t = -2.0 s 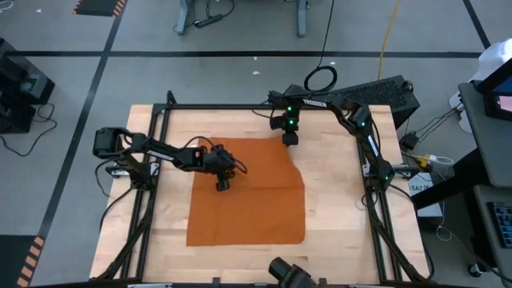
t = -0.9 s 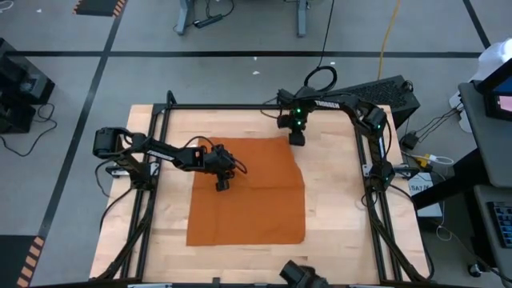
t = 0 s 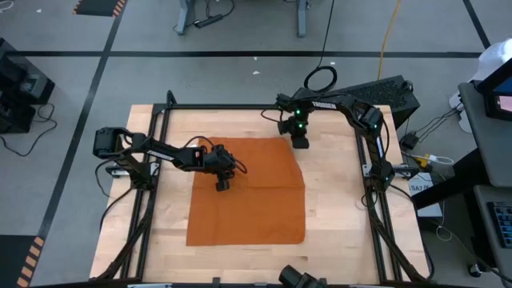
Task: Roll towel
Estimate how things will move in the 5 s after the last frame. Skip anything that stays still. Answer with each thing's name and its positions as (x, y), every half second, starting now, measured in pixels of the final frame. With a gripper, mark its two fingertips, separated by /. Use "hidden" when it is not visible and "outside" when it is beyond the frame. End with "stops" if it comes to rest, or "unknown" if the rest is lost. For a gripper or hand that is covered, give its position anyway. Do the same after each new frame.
robot's left gripper: (229, 168)/(230, 175) (228, 162)/(229, 169) (229, 163)/(230, 170) (229, 163)/(231, 170) (229, 163)/(230, 170) (226, 165)/(227, 172) (225, 163)/(227, 170) (230, 157)/(232, 164) (228, 163)/(230, 170) stops
robot's right gripper: (295, 149)/(295, 149) (300, 154)/(300, 154) (302, 171)/(303, 168) (289, 163)/(291, 160) (277, 157)/(278, 154) (279, 154)/(281, 151) (274, 146)/(276, 142) (267, 133)/(269, 125) (266, 138)/(266, 130) (280, 144)/(279, 141) (288, 143)/(288, 142)

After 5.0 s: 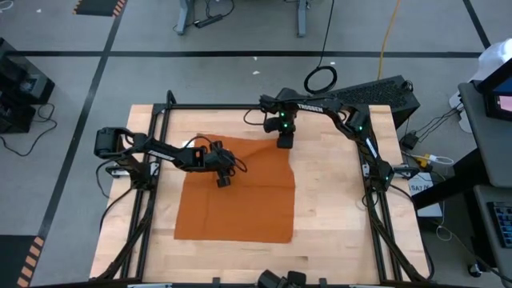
orange towel: (238, 190) (237, 190) (236, 189) (236, 188) (236, 188) (236, 188) (236, 188) (236, 188) (235, 188) (234, 187) (227, 180)
robot's left gripper: (229, 162)/(230, 169) (229, 161)/(230, 168) (228, 161)/(229, 168) (227, 160)/(229, 167) (227, 160)/(229, 167) (227, 160)/(229, 167) (227, 160)/(229, 167) (227, 160)/(229, 167) (228, 160)/(230, 167) (228, 160)/(230, 167) (224, 147)/(226, 154)
robot's right gripper: (288, 143)/(288, 142) (288, 148)/(288, 142) (287, 141)/(286, 135) (284, 141)/(284, 135) (287, 149)/(286, 145) (294, 145)/(294, 145) (288, 146)/(288, 145) (287, 136)/(287, 133) (279, 140)/(277, 134) (290, 147)/(290, 146) (288, 148)/(288, 148)

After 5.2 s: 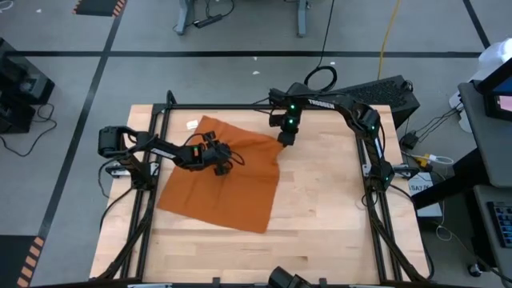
orange towel: (223, 175) (223, 174) (222, 171) (222, 172) (223, 172) (223, 172) (223, 172) (226, 172) (240, 174) (254, 175) (256, 178)
robot's left gripper: (224, 145)/(226, 151) (241, 141)/(243, 148) (229, 132)/(232, 138) (226, 131)/(229, 137) (228, 133)/(231, 139) (219, 152)/(221, 159) (220, 157)/(221, 164) (231, 154)/(233, 161) (211, 160)/(213, 166) (211, 175)/(212, 182) (210, 192)/(211, 199)
robot's right gripper: (285, 147)/(285, 147) (282, 147)/(282, 147) (284, 136)/(284, 136) (283, 136)/(285, 131) (268, 161)/(270, 157) (276, 173)/(277, 169) (272, 183)/(273, 180) (266, 172)/(267, 169) (281, 176)/(282, 173) (295, 176)/(295, 173) (284, 208)/(284, 205)

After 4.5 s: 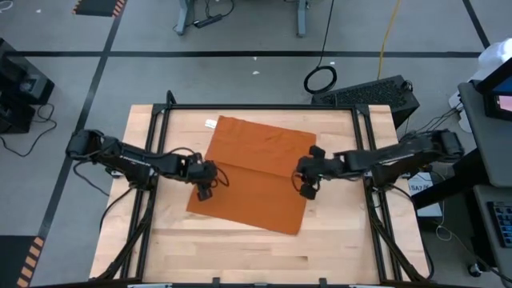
orange towel: (254, 175) (256, 178) (258, 182) (258, 182) (258, 182) (258, 182) (258, 182) (259, 184) (259, 191) (260, 183) (261, 175)
robot's left gripper: (211, 175)/(212, 182) (210, 192)/(211, 199) (211, 208)/(211, 216) (211, 216)/(209, 228) (209, 219)/(205, 235) (203, 225)/(199, 241) (202, 225)/(200, 236) (203, 226)/(203, 226) (200, 230)/(200, 231) (206, 200)/(206, 201) (212, 171)/(213, 171)
robot's right gripper: (295, 176)/(295, 173) (284, 208)/(284, 205) (299, 239)/(298, 235) (309, 241)/(307, 230) (311, 237)/(309, 228) (312, 235)/(311, 234) (312, 235)/(312, 235) (313, 237)/(313, 237) (309, 248)/(309, 248) (313, 218)/(313, 218) (312, 191)/(312, 191)

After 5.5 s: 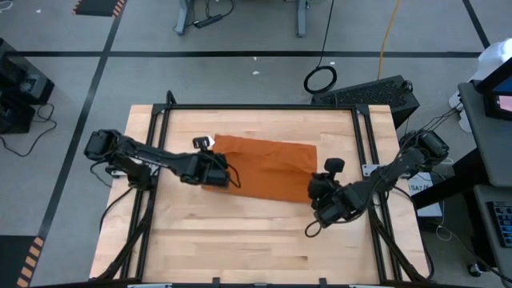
robot's left gripper: (213, 151)/(213, 151) (217, 142)/(218, 143) (216, 142)/(216, 143) (220, 140)/(220, 141) (220, 143)/(220, 144) (219, 166)/(219, 167) (213, 139)/(214, 140) (221, 140)/(221, 140) (221, 140)/(222, 141) (221, 140)/(222, 141) (225, 137)/(226, 138)
robot's right gripper: (313, 172)/(313, 172) (315, 161)/(315, 161) (314, 155)/(314, 155) (314, 153)/(314, 153) (315, 155)/(315, 155) (315, 175)/(315, 175) (322, 150)/(322, 150) (325, 145)/(325, 145) (323, 149)/(323, 149) (323, 150)/(324, 149) (321, 154)/(325, 149)

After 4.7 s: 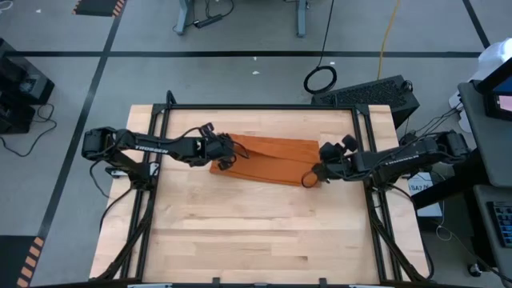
robot's left gripper: (225, 139)/(226, 140) (224, 135)/(225, 136) (224, 136)/(226, 140) (223, 143)/(225, 147) (220, 146)/(221, 150) (223, 142)/(225, 146) (225, 147)/(226, 151) (223, 143)/(225, 153) (221, 147)/(221, 156) (219, 137)/(221, 146) (217, 133)/(219, 142)
robot's right gripper: (323, 148)/(327, 145) (320, 156)/(324, 152) (321, 163)/(324, 158) (317, 165)/(320, 157) (319, 156)/(322, 152) (318, 140)/(319, 139) (314, 145)/(316, 142) (313, 140)/(316, 136) (312, 155)/(315, 151) (310, 154)/(312, 150) (317, 155)/(319, 151)

